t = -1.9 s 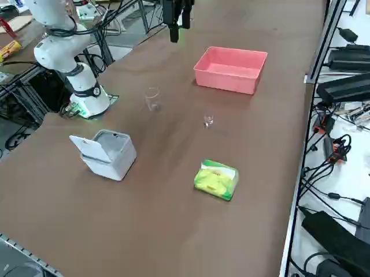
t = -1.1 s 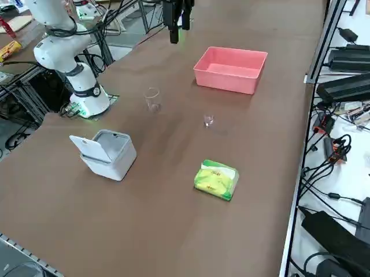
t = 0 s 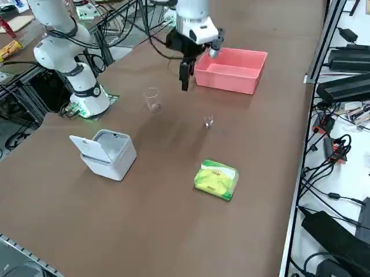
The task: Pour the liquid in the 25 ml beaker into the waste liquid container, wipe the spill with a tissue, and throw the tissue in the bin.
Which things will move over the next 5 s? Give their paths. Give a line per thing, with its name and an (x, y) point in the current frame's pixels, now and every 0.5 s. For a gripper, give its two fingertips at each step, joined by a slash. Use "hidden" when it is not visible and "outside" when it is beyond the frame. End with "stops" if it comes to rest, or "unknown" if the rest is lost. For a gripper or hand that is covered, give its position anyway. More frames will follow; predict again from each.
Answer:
gripper: (185, 90)/(191, 75) (186, 102)/(187, 87) (192, 106)/(186, 90) (196, 108)/(184, 94) (198, 115)/(183, 103) (201, 117)/(185, 106) (203, 120)/(187, 110) (205, 127)/(188, 117) (211, 129)/(194, 120) (214, 127)/(196, 120) (214, 127)/(196, 120)

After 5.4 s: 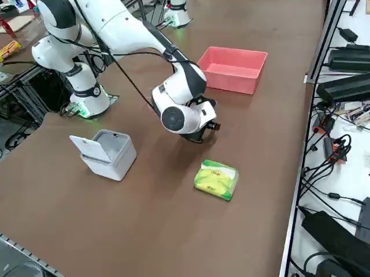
gripper: (215, 125)/(197, 120) (218, 123)/(200, 118) (218, 123)/(201, 118) (218, 123)/(201, 118) (218, 122)/(201, 117) (216, 121)/(204, 118) (216, 121)/(206, 118) (217, 121)/(208, 118) (221, 117)/(212, 115) (228, 106)/(218, 104) (231, 94)/(221, 92)

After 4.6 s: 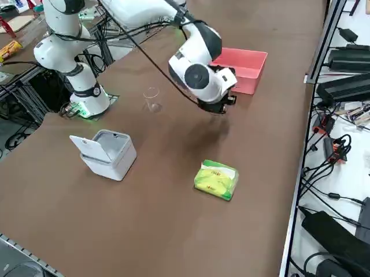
small glass beaker: hidden hidden hidden hidden (230, 58) (230, 57) (229, 56) (226, 55) (223, 54) stops
gripper: (228, 104)/(219, 102) (232, 91)/(222, 89) (232, 82)/(222, 80) (234, 70)/(225, 67) (235, 63)/(226, 60) (235, 58)/(226, 56) (235, 59)/(226, 56) (231, 60)/(223, 58) (227, 60)/(219, 56) (225, 61)/(217, 57) (222, 61)/(214, 57)

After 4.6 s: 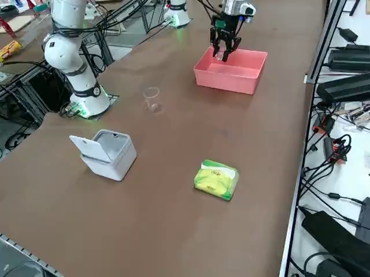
gripper: (224, 61)/(216, 57) (221, 62)/(214, 58) (225, 57)/(217, 54) (229, 53)/(220, 50) (227, 55)/(219, 52) (227, 55)/(218, 53) (227, 56)/(218, 54) (227, 57)/(219, 55) (227, 58)/(218, 56) stops

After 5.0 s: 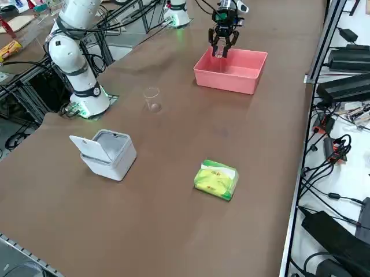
small glass beaker: (219, 53) (217, 53) (214, 54) (214, 55) (213, 56) (213, 58) (213, 59) (214, 59) (215, 58) (217, 58) (220, 56)
gripper: (224, 57)/(215, 56) (220, 57)/(212, 55) (219, 57)/(211, 56) (218, 58)/(209, 57) (218, 61)/(209, 60) (217, 63)/(209, 62) (217, 64)/(209, 63) (217, 64)/(209, 63) (219, 63)/(210, 62) (221, 63)/(213, 62) (223, 58)/(215, 55)

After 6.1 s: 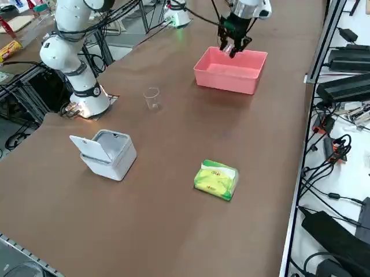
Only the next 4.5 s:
gripper: (231, 56)/(223, 51) (229, 74)/(220, 68) (223, 90)/(213, 86) (219, 100)/(209, 97) (216, 104)/(207, 102) (214, 110)/(205, 108) (213, 118)/(204, 116) (214, 118)/(205, 117) (216, 116)/(206, 115) (217, 117)/(205, 115)

